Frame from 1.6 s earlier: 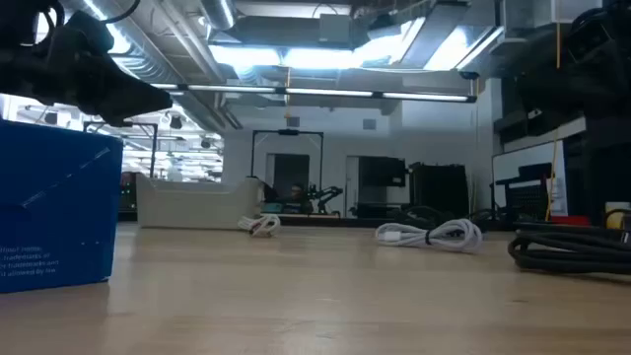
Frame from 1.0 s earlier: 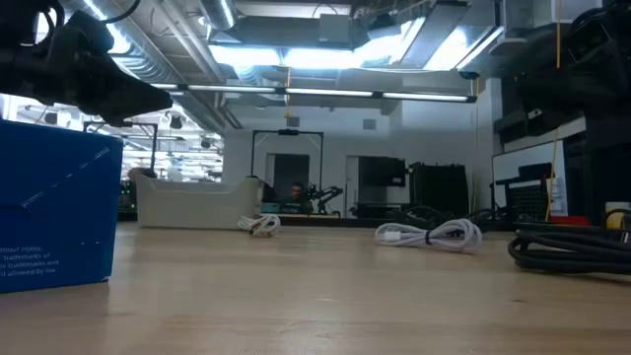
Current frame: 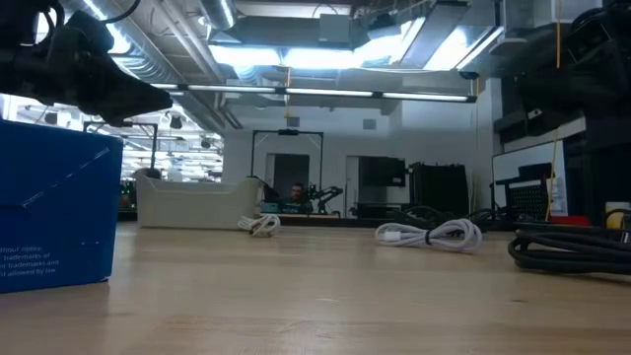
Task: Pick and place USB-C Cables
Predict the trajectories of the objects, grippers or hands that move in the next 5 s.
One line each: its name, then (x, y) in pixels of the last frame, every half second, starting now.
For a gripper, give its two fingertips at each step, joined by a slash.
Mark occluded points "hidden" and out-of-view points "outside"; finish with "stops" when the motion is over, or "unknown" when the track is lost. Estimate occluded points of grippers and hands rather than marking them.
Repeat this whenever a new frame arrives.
left black gripper: (173, 104)/(169, 97) (173, 94)/(169, 87) (174, 85)/(170, 78) (175, 78)/(171, 71) (175, 80)/(171, 73) (175, 82)/(171, 75) (175, 84)/(171, 77) (175, 93)/(171, 86) stops
right black gripper: (521, 93)/(517, 83) (523, 66)/(522, 59) (525, 38)/(528, 35) (523, 30)/(528, 30) (498, 97)/(507, 99) (480, 156)/(492, 160) (491, 182)/(502, 184) (573, 214)/(563, 210) (629, 230)/(609, 224) (629, 238)/(612, 230) (626, 243)/(607, 235)

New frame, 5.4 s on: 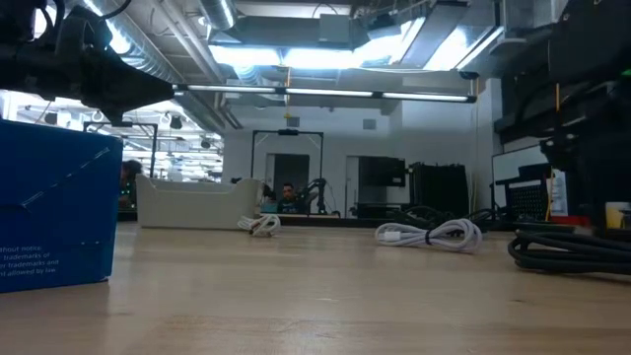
black coiled cable: (603, 234) (540, 225) (378, 88) (274, 87) (202, 113) hidden hidden hidden hidden hidden hidden
white coiled cable: (259, 225) (259, 225) (259, 225) (259, 225) (259, 225) (259, 225) (259, 225) (259, 225) (259, 225) (279, 226) (309, 227)
right black gripper: (611, 244)/(597, 239) (562, 235)/(552, 231) (383, 91)/(387, 92) (276, 90)/(282, 92) (208, 118)/(215, 121) (228, 120)/(238, 124) (247, 122)/(262, 126) (275, 166)/(288, 164) (253, 203)/(271, 204) (275, 235)/(289, 226) (310, 237)/(315, 232)

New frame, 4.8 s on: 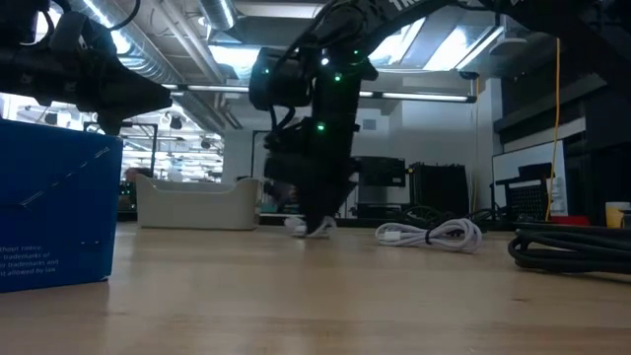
white coiled cable: (310, 227) (307, 226) (304, 225) (302, 225) (305, 191) (280, 134) (238, 61) (228, 84) (217, 114) (225, 155) (205, 192)
right black gripper: (308, 237)/(313, 232) (314, 237)/(318, 232) (319, 237)/(324, 232) (325, 237)/(329, 232) (327, 201)/(331, 198) (295, 138)/(300, 137) (241, 56)/(246, 57) (229, 79)/(234, 81) (215, 111)/(220, 114) (219, 160)/(224, 163) (219, 161)/(233, 165)

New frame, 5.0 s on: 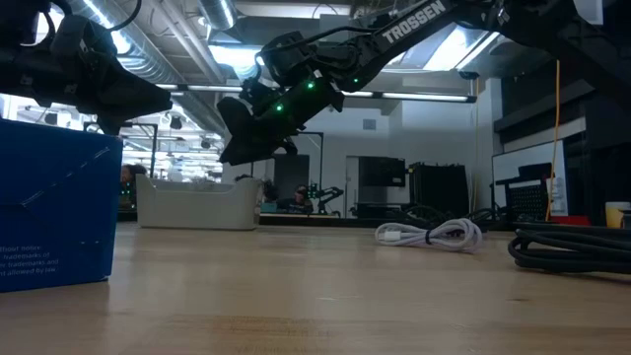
white coiled cable: (429, 236) (429, 236) (429, 236) (429, 236) (429, 236) (429, 236) (429, 236) (429, 236) (429, 236) (415, 231) (347, 161)
right black gripper: (219, 161)/(233, 165) (217, 149)/(231, 153) (286, 134)/(298, 138) (403, 142)/(409, 140) (448, 130)/(452, 126) (440, 135)/(450, 140) (374, 135)/(386, 146) (395, 179)/(407, 182) (432, 232)/(443, 225) (430, 244)/(437, 237) (358, 174)/(364, 171)

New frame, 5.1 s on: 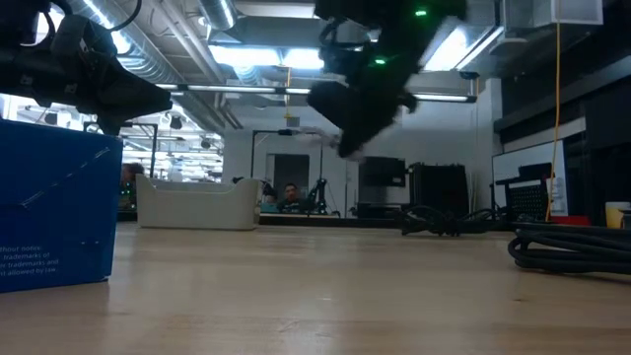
white coiled cable: (330, 144) (278, 111) (239, 109) (228, 135) hidden hidden hidden hidden hidden hidden hidden
right black gripper: (340, 156)/(346, 154) (278, 119)/(284, 119) (234, 116)/(240, 118) (222, 145)/(231, 148) (228, 143)/(242, 147) (256, 136)/(269, 138) (317, 134)/(324, 132) (428, 134)/(431, 130) (569, 208)/(552, 193) (620, 247)/(600, 233) (629, 259)/(611, 249)

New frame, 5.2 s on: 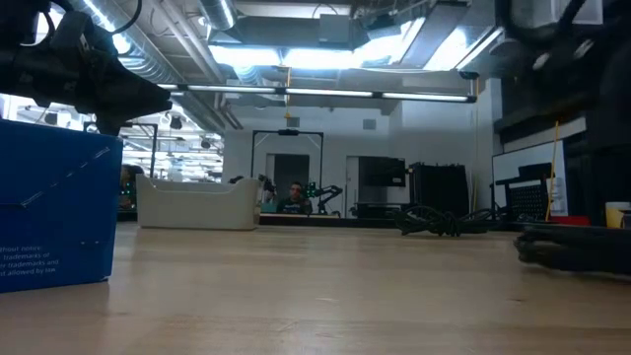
thick black coiled cable: (588, 250) (501, 201) (326, 114) (252, 95) (236, 95) (214, 119) (210, 151) (204, 187) (201, 201) stops
right black gripper: (629, 260)/(610, 251) (484, 207)/(477, 200) (317, 117)/(323, 119) (244, 91)/(250, 94) (227, 91)/(234, 94) (206, 114)/(212, 118) (225, 133)/(232, 135) (276, 130)/(285, 127) (340, 135)/(346, 130) (403, 159)/(407, 155) (442, 192)/(447, 187)

